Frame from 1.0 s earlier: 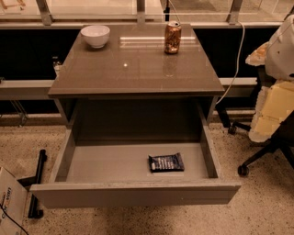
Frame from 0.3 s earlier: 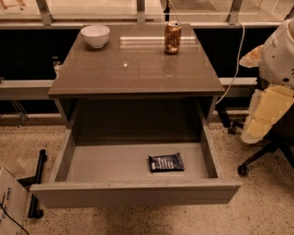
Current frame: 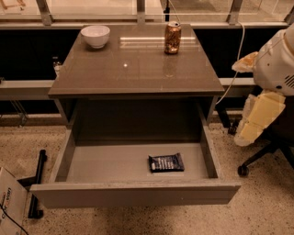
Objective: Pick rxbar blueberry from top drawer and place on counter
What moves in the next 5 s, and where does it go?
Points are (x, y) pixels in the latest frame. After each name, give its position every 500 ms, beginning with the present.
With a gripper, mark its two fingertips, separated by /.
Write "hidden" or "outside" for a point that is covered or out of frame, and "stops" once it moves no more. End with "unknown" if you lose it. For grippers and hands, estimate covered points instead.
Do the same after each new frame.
robot gripper with yellow fingers: (240, 143)/(232, 67) (229, 144)/(221, 76) (226, 145)/(217, 79) (214, 147)/(212, 88) (197, 152)/(202, 97) (185, 158)/(195, 107) (175, 166)/(188, 119) (170, 171)/(182, 127) (165, 176)/(177, 134) (164, 176)/(175, 140) (166, 167)/(172, 151)

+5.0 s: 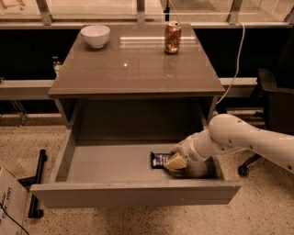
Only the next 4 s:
dark blue snack bar: (168, 161) (168, 163) (170, 151) (172, 131) (171, 110) (167, 90) (163, 69) (154, 69) (151, 70)
robot gripper with yellow fingers: (166, 167)/(172, 151) (169, 163)/(171, 156) (172, 147)/(173, 143) (175, 126)/(176, 121) (173, 104)/(174, 100) (169, 83)/(170, 80) (165, 62)/(165, 59) (156, 62)/(156, 59) (153, 63)/(153, 60)

